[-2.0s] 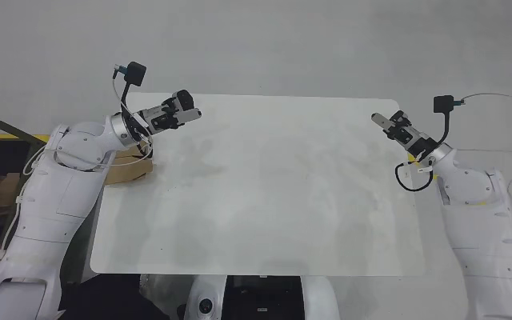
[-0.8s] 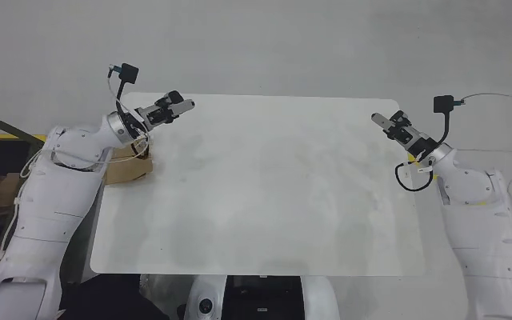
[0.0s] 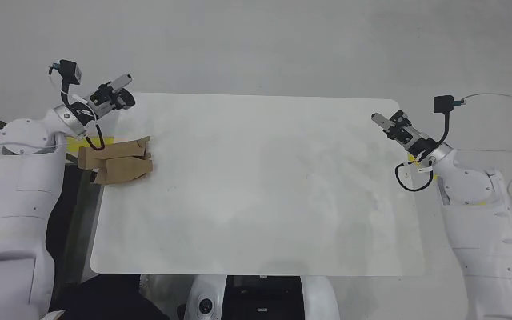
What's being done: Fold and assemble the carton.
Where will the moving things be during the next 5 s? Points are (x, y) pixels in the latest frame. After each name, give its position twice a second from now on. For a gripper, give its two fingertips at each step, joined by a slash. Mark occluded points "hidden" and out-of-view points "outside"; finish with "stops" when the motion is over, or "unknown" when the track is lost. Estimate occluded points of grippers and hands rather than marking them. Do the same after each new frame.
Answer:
flat brown cardboard carton: (118, 160) (118, 160) (118, 160) (118, 160) (118, 160) (118, 160) (118, 160) (118, 160) (120, 156) (122, 153) (123, 125)
robot's left gripper: (131, 95)/(129, 76) (113, 104)/(111, 86) (110, 106)/(108, 87) (110, 106)/(108, 87) (83, 120)/(78, 97) (54, 136)/(49, 106) (61, 158)/(64, 128) (75, 164)/(85, 137) (83, 167)/(93, 147) (91, 148)/(91, 147) (79, 115)/(79, 114)

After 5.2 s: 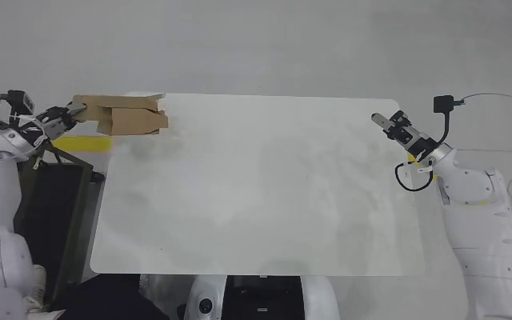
flat brown cardboard carton: (123, 114) (163, 101) (212, 107) (239, 124) (246, 140) (247, 154) (248, 168) (249, 181) (252, 193) (254, 202) (255, 201)
robot's left gripper: (86, 105)/(86, 104) (123, 83)/(123, 82) (182, 82)/(182, 82) (212, 101)/(212, 101) (214, 106)/(214, 105) (218, 110)/(218, 110) (223, 130)/(223, 130) (234, 146)/(234, 146) (236, 150)/(236, 150) (241, 162)/(241, 162) (244, 160)/(244, 160)
robot's right gripper: (373, 116)/(388, 114) (373, 116)/(388, 114) (373, 116)/(388, 114) (373, 116)/(388, 114) (373, 116)/(388, 114) (364, 124)/(378, 120) (323, 164)/(324, 155) (309, 171)/(305, 168) (307, 170)/(305, 168) (280, 181)/(279, 181) (267, 195)/(268, 194)

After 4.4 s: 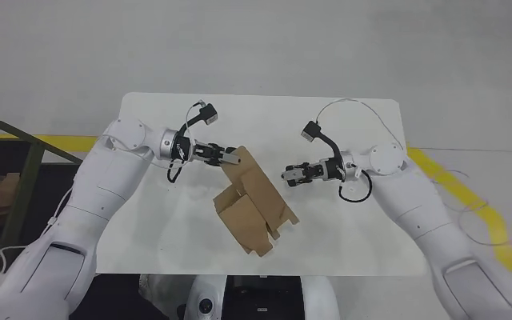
flat brown cardboard carton: (254, 202) (254, 202) (255, 201) (257, 196) (263, 172) (277, 133) (272, 127) (269, 126) (267, 123) (261, 138) (256, 167)
robot's left gripper: (241, 162)/(241, 161) (243, 159)/(243, 159) (244, 158)/(244, 158) (244, 158)/(245, 155) (224, 140)/(211, 125) (232, 145)/(223, 127) (247, 152)/(241, 136) (253, 153)/(250, 142) (253, 142)/(253, 142) (242, 150)/(242, 150) (233, 177)/(233, 177)
robot's right gripper: (284, 177)/(283, 177) (268, 194)/(269, 193) (266, 199)/(266, 199) (266, 200)/(266, 200) (275, 173)/(275, 174) (287, 141)/(287, 141) (279, 136)/(279, 136) (276, 135)/(276, 135) (277, 134)/(275, 138) (305, 136)/(291, 147) (312, 153)/(302, 164)

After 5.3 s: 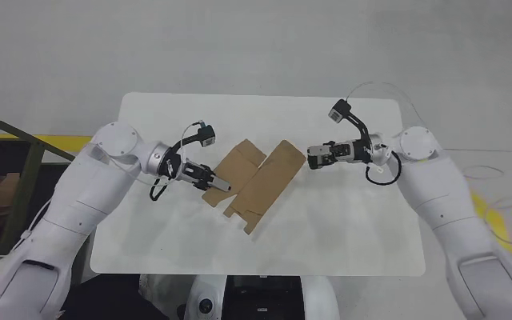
flat brown cardboard carton: (255, 182) (256, 189) (257, 155) (258, 138) (256, 131) (249, 98) (251, 89) stops
robot's left gripper: (231, 189)/(231, 189) (230, 197)/(230, 197) (231, 194)/(231, 194) (232, 145)/(232, 145) (234, 141)/(234, 141) (226, 101)/(226, 100) (230, 94)/(230, 94) stops
robot's right gripper: (310, 151)/(305, 159) (295, 163)/(291, 167) (295, 163)/(291, 167) (298, 158)/(294, 163) (300, 153)/(296, 158) (326, 138)/(320, 144) stops

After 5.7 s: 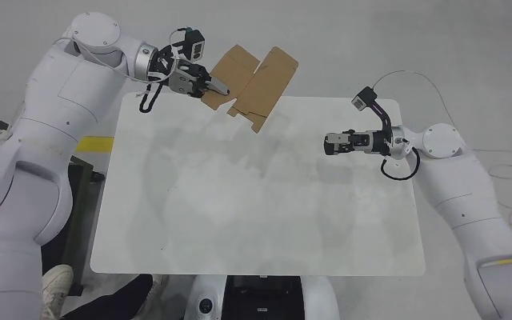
flat brown cardboard carton: (251, 86) (249, 100) (247, 114) (255, 151) (262, 176) (258, 161) (260, 160) (268, 176) stops
robot's left gripper: (230, 94)/(230, 94) (232, 96)/(232, 96) (227, 121)/(227, 121) (233, 163)/(233, 163) (237, 181)/(237, 181) (233, 156)/(233, 156) (237, 171)/(237, 171) (243, 177)/(243, 177) stops
robot's right gripper: (328, 138)/(321, 144) (328, 138)/(321, 144) (328, 138)/(321, 144) (328, 138)/(321, 144) (318, 148)/(315, 155) (332, 134)/(326, 142) (325, 147)/(319, 151) (308, 163)/(304, 161) (299, 170)/(297, 168) (298, 175)/(296, 172) (298, 175)/(296, 172)

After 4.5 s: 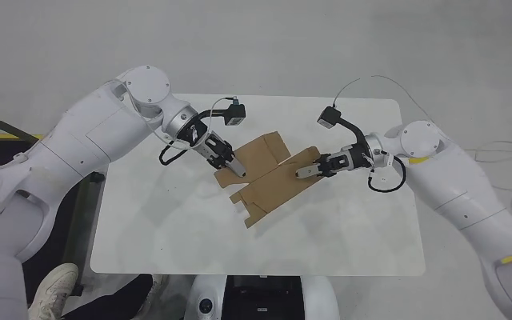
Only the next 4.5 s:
flat brown cardboard carton: (269, 176) (270, 176) (269, 177) (268, 176) (266, 176) (273, 163) (276, 158) stops
robot's left gripper: (245, 176)/(246, 176) (245, 176)/(246, 176) (246, 177)/(246, 177) (246, 177)/(246, 177) (243, 174)/(246, 173) (231, 147)/(235, 124) (237, 146)/(242, 114) (241, 139)/(244, 103) (241, 137)/(242, 98) (242, 135)/(245, 97)
robot's right gripper: (298, 175)/(296, 172) (298, 175)/(296, 172) (304, 175)/(300, 172) (296, 180)/(295, 178) (294, 183)/(294, 183) (302, 171)/(302, 171) (298, 173)/(298, 173) stops

